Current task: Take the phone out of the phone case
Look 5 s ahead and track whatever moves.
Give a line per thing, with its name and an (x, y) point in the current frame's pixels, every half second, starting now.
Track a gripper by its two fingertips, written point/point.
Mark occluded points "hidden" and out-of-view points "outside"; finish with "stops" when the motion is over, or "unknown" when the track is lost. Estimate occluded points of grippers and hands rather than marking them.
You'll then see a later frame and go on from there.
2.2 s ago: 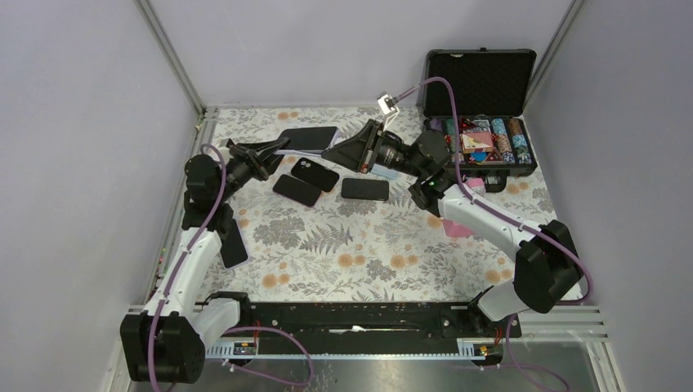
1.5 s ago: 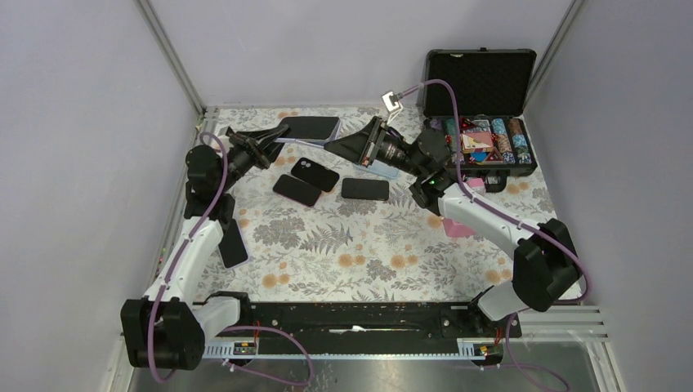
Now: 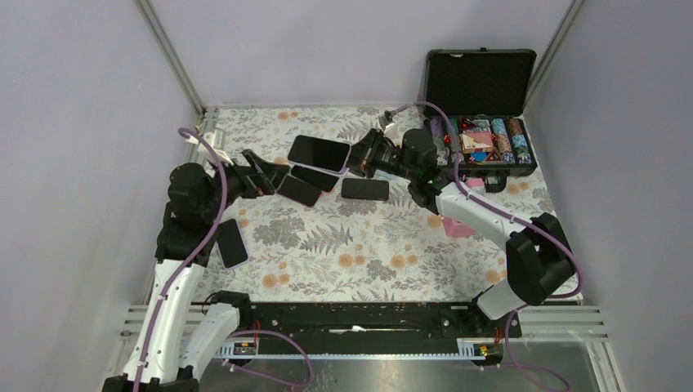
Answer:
black phone: (319, 153) (334, 176) (346, 195) (347, 194) (351, 194) (354, 194) (348, 192) (309, 186) (303, 188) hidden hidden
lavender phone case: (319, 154) (335, 177) (348, 196) (348, 195) (352, 195) (355, 196) (355, 196) (351, 202) (360, 218) stops
robot's left gripper: (263, 168)/(289, 165) (318, 183)/(346, 199) (333, 185)/(351, 198) (342, 194)/(349, 200) (345, 189)/(347, 190) (343, 184)/(347, 186) (342, 182)/(343, 184) (288, 149)/(290, 150) (299, 181)/(301, 182) (333, 217)/(335, 218) (350, 222)/(351, 224)
robot's right gripper: (331, 157)/(331, 158) (344, 190)/(345, 191) (348, 198)/(349, 199) (348, 197)/(349, 198) (349, 197)/(350, 198) (349, 200)/(350, 202) (352, 203)/(353, 204) (364, 215)/(365, 215) (367, 223)/(383, 227) (390, 199)/(416, 204) (409, 178)/(434, 189)

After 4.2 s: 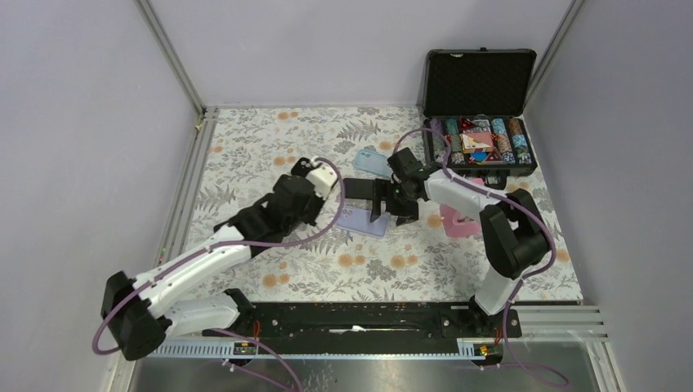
black phone: hidden hidden hidden hidden hidden (369, 260) (367, 257) hidden hidden hidden (353, 261)
robot's left gripper: (317, 200)/(319, 201) (339, 219)/(341, 220) (359, 234)/(360, 235) (372, 245)/(374, 249) (389, 254)/(392, 258) (389, 250)/(397, 258) (373, 246)/(394, 264) (353, 255)/(378, 274) (368, 278)/(369, 279) (351, 297)/(351, 298) (348, 283)/(349, 283)
robot's right gripper: (372, 220)/(397, 223) (407, 183)/(433, 191) (407, 174)/(430, 186) (416, 175)/(438, 188) (420, 182)/(441, 195) (421, 182)/(442, 196) (421, 181)/(442, 196) (420, 186)/(440, 200) (419, 191)/(438, 204) stops

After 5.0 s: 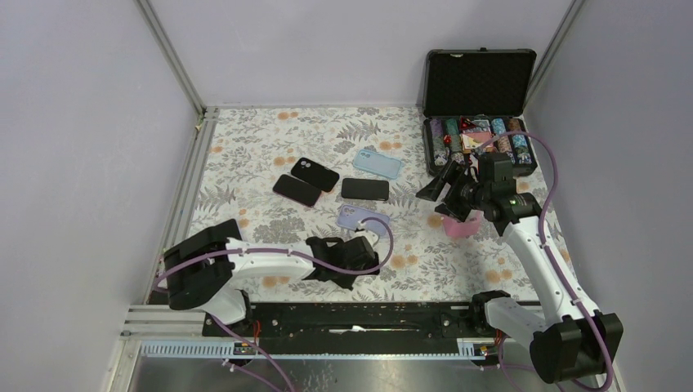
black phone: (353, 261) (356, 247) stops
black phone in pale lilac case: (231, 243) hidden (231, 243) (231, 243) (231, 243) (231, 243) (237, 238) (245, 234) (250, 232) (253, 230) (284, 204)
robot's left gripper: (349, 279)/(350, 280) (352, 260)/(353, 261) (286, 213)/(317, 209) (222, 239)/(248, 218) (211, 254)/(226, 227) (214, 248)/(225, 219) (225, 239)/(236, 211) (238, 238)/(259, 216) (240, 236)/(256, 223) (239, 230)/(257, 213) (277, 204)/(292, 186)
robot's right gripper: (418, 194)/(436, 207) (418, 195)/(435, 209) (410, 192)/(431, 207) (392, 188)/(413, 201) (389, 183)/(408, 196) (389, 184)/(408, 198) (389, 183)/(408, 197) (389, 187)/(407, 201) (390, 185)/(407, 200) (372, 194)/(391, 204) (308, 208)/(327, 203)

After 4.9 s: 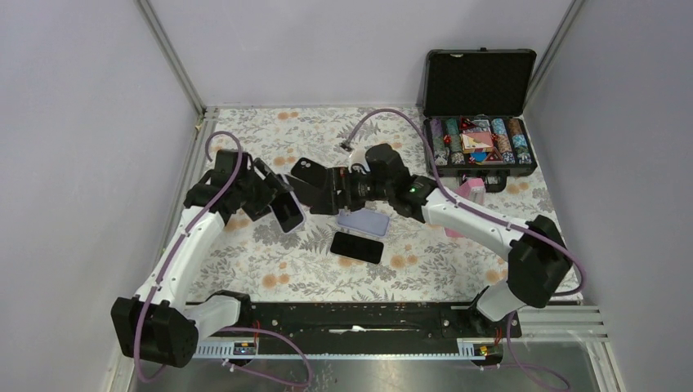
black phone in pale lilac case: (283, 206) (296, 190) (299, 172) (305, 141) (300, 144) (300, 149) (293, 143) (288, 138) (287, 136) (292, 134) (297, 137)
robot's left gripper: (273, 207)/(289, 189) (286, 192)/(300, 173) (279, 180)/(302, 160) (275, 149)/(291, 133) (287, 131)/(289, 126) (290, 131)/(290, 129) (280, 130)/(279, 127) (277, 123)/(275, 121) (277, 124)/(275, 122) (292, 125)/(290, 122) (290, 125)/(289, 122)
robot's right gripper: (311, 209)/(330, 205) (299, 199)/(309, 195) (305, 187)/(306, 187) (316, 150)/(317, 151) (311, 153)/(311, 154) (308, 147)/(311, 160) (318, 151)/(318, 161) (317, 144)/(316, 150) (312, 148)/(312, 149) (315, 142)/(314, 142) (316, 143)/(314, 151)

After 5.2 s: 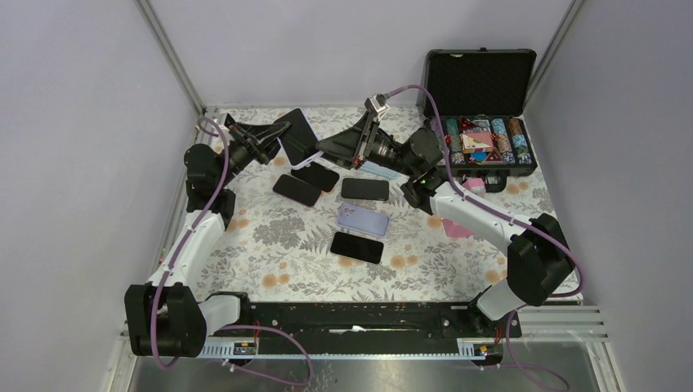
black phone in pale lilac case: (298, 139) (292, 138) (293, 138) (293, 140) (290, 147) stops
robot's left gripper: (290, 124)/(288, 122) (287, 124)/(286, 122) (290, 127)/(288, 125) (298, 128)/(296, 126) (298, 134)/(296, 131) (302, 145)/(300, 142) (301, 138)/(300, 135) (296, 133)/(295, 130) (295, 137)/(294, 134) stops
robot's right gripper: (316, 143)/(314, 149) (309, 148)/(309, 148) (306, 147)/(306, 147) (305, 150)/(305, 150) (300, 161)/(300, 161) stops

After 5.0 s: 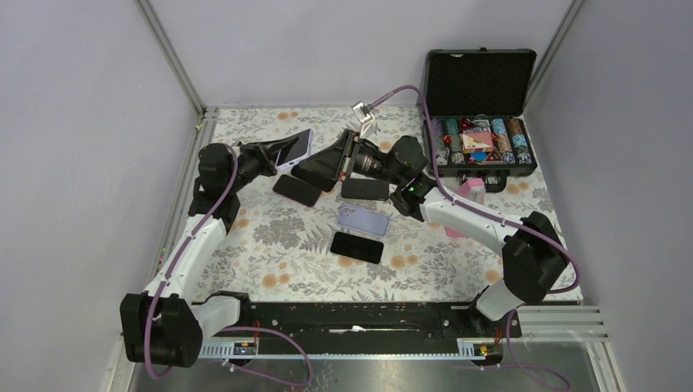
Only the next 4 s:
black phone in pale lilac case: (293, 151) (288, 139) (291, 147) (302, 155) (314, 162) (307, 150) (295, 135) (293, 132) (290, 123)
robot's left gripper: (298, 141)/(297, 137) (286, 118)/(285, 115) (291, 125)/(291, 119) (292, 145)/(297, 135) (309, 150)/(309, 148) (293, 136)/(293, 134) (285, 125)/(284, 124) (282, 124)/(281, 122) (282, 116)/(280, 114)
robot's right gripper: (300, 161)/(301, 160) (300, 153)/(305, 162) (293, 151)/(293, 153) (316, 158)/(316, 159) (316, 166)/(316, 168) (325, 150)/(325, 160) (330, 130)/(329, 135) (325, 127)/(323, 130) (322, 115)/(321, 117)

